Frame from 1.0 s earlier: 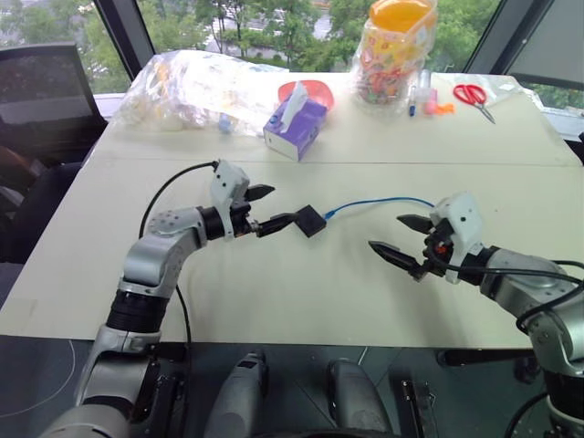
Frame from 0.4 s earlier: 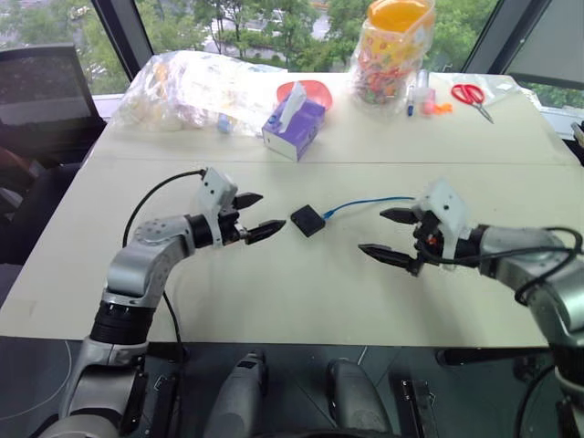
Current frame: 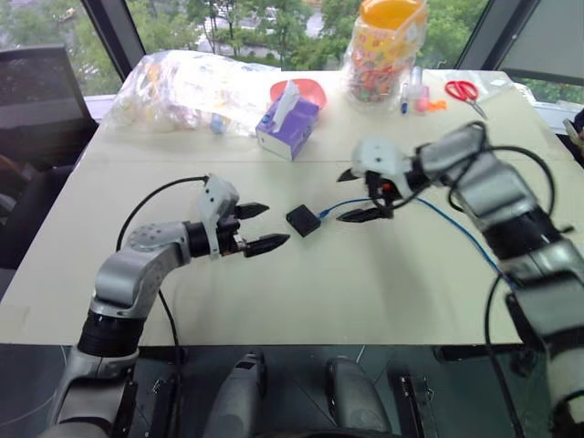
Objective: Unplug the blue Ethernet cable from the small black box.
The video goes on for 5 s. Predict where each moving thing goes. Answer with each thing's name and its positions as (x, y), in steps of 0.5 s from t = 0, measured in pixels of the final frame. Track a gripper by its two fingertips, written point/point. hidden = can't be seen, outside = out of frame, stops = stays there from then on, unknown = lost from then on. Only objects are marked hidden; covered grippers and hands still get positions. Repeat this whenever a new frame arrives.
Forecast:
small black box: (303, 220) (300, 220) (297, 215) (299, 179) (305, 174) (295, 181) (291, 191) (284, 208) stops
blue Ethernet cable: (421, 202) (418, 201) (414, 203) (415, 201) (420, 228) (415, 230) (410, 226) (407, 230) (408, 232) (408, 237) (406, 241)
left gripper: (269, 207)/(291, 235) (264, 204)/(289, 233) (256, 204)/(285, 232) (261, 180)/(290, 205) (278, 171)/(299, 193) (291, 176)/(308, 196) (292, 187)/(301, 203) (286, 204)/(291, 218) stops
right gripper: (336, 181)/(336, 218) (308, 208)/(318, 233) (309, 213)/(314, 220) (317, 182)/(318, 186) (318, 177)/(316, 185) (310, 184)/(308, 193) (316, 181)/(309, 210) (318, 201)/(309, 237) (314, 206)/(308, 228) (309, 209)/(304, 224) (308, 213)/(303, 226)

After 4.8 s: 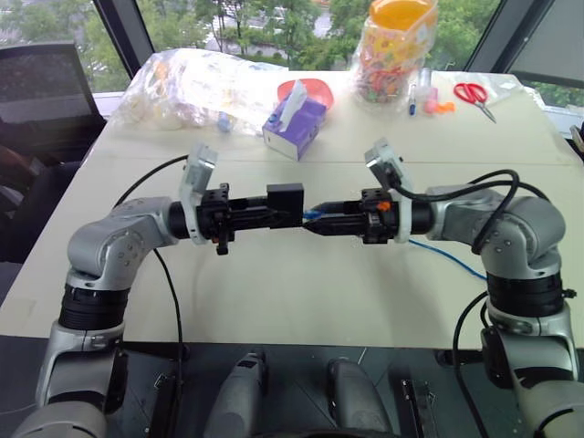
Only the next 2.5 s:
small black box: (285, 205) (285, 210) (287, 212) (284, 209) (297, 200) (323, 189)
blue Ethernet cable: (407, 240) (405, 242) (420, 239) (430, 231) (428, 224) (425, 218)
left gripper: (285, 202)/(290, 215) (285, 206)/(290, 220) (286, 207)/(291, 222) (284, 206)/(289, 218) (297, 198)/(303, 208) (321, 187)/(328, 195)
right gripper: (308, 211)/(302, 225) (308, 216)/(303, 227) (333, 222)/(330, 229) (371, 202)/(369, 208) (412, 172)/(395, 177) (455, 148)/(415, 152)

